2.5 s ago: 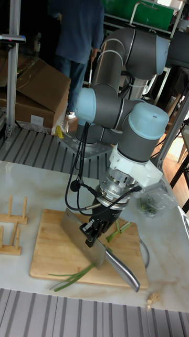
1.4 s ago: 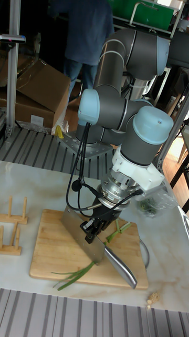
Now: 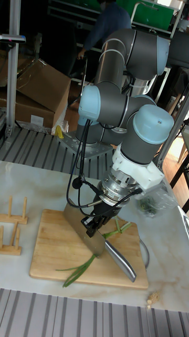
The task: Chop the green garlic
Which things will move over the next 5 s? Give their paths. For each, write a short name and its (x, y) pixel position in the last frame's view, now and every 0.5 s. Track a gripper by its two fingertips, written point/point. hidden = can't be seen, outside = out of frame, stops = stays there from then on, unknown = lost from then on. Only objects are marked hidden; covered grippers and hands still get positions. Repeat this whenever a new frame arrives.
steel cleaver: (95, 238) (92, 235) (89, 232) (90, 232) (90, 234) (90, 239) (86, 238) (85, 239) (85, 241) (85, 243) (83, 242)
long green garlic stalk: (87, 263) (85, 261) (83, 258) (83, 258) (82, 258) (82, 258) (82, 258) (82, 258) (82, 258) (82, 258) (81, 258)
black two-finger gripper: (89, 236)/(92, 234) (87, 233)/(89, 231) (84, 230)/(86, 228) (85, 230)/(87, 228) (85, 232)/(87, 230) (85, 236)/(87, 234) (81, 235)/(83, 233) (80, 235)/(82, 234) (79, 237)/(82, 235) (79, 240)/(81, 238) (77, 239)/(80, 238)

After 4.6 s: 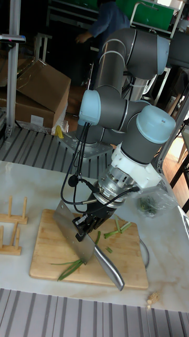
steel cleaver: (84, 243) (83, 242) (81, 240) (79, 239) (78, 236) (77, 233) (85, 229) (94, 227) (104, 226) (109, 226) (109, 226)
long green garlic stalk: (82, 258) (81, 257) (79, 257) (77, 256) (76, 253) (75, 250) stops
black two-finger gripper: (79, 240)/(81, 238) (77, 239)/(79, 237) (75, 238)/(78, 236) (74, 237)/(76, 235) (73, 233)/(75, 231) (72, 229)/(75, 227) (80, 226)/(82, 225) (89, 224)/(92, 223) (98, 225)/(101, 223) (104, 226)/(106, 224) (103, 226)/(105, 224)

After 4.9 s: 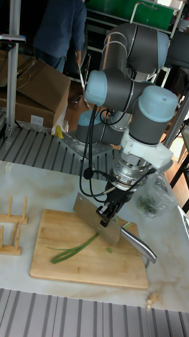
steel cleaver: (109, 226) (106, 227) (102, 227) (100, 228) (99, 228) (98, 228) (98, 229) (98, 230) (99, 231) (99, 233) (99, 233)
long green garlic stalk: (75, 250) (75, 250) (75, 250) (75, 250) (75, 250) (75, 250) (75, 250) (76, 250) (78, 249) (81, 248) (82, 249)
black two-finger gripper: (104, 226)/(106, 224) (100, 227)/(102, 225) (97, 227)/(99, 225) (94, 228)/(96, 226) (94, 228)/(96, 226) (93, 228)/(95, 226) (92, 229)/(94, 227) (93, 229)/(95, 228) (93, 231)/(95, 229) (94, 232)/(96, 231) (94, 233)/(96, 231)

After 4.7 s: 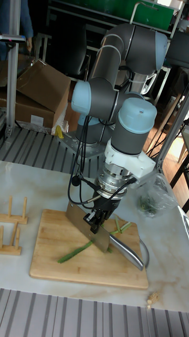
long green garlic stalk: (81, 248) (82, 249) (82, 249) (82, 250) (81, 251) (82, 253) (83, 255) (84, 257) (84, 259) (85, 259) (87, 259)
black two-finger gripper: (94, 233)/(96, 231) (94, 233)/(96, 231) (94, 234)/(96, 232) (93, 234)/(95, 232) (92, 234)/(94, 233) (92, 234)/(94, 232) (93, 233)/(95, 231) (94, 233)/(96, 231) (93, 233)/(95, 231) (92, 232)/(94, 230) (90, 231)/(92, 229)

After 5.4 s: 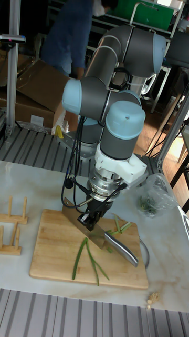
steel cleaver: (95, 230) (97, 226) (99, 221) (101, 223) (103, 225) (105, 222) (106, 219) (108, 221) (110, 224) (114, 228) (120, 246)
black two-finger gripper: (89, 230)/(91, 228) (90, 225)/(92, 223) (91, 220)/(93, 219) (94, 220)/(96, 219) (96, 221)/(99, 220) (98, 218)/(100, 217) (100, 215)/(102, 214) (101, 216)/(103, 216) (103, 219)/(106, 218) (106, 222)/(109, 221) (111, 239)/(114, 238)

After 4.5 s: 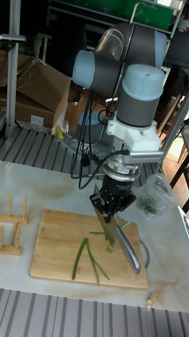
steel cleaver: (114, 228) (120, 246) (126, 265) (129, 279) (128, 283) (126, 282) (124, 280) (123, 281) (122, 283) (121, 284) (121, 282)
black two-finger gripper: (106, 222)/(109, 221) (111, 239)/(114, 238) (117, 256)/(119, 256) (119, 270)/(122, 269) (119, 275)/(121, 274) (117, 273)/(120, 273) (115, 272)/(118, 271) (113, 274)/(116, 273) (112, 276)/(115, 275) (110, 277)/(113, 276) (110, 275)/(113, 275)

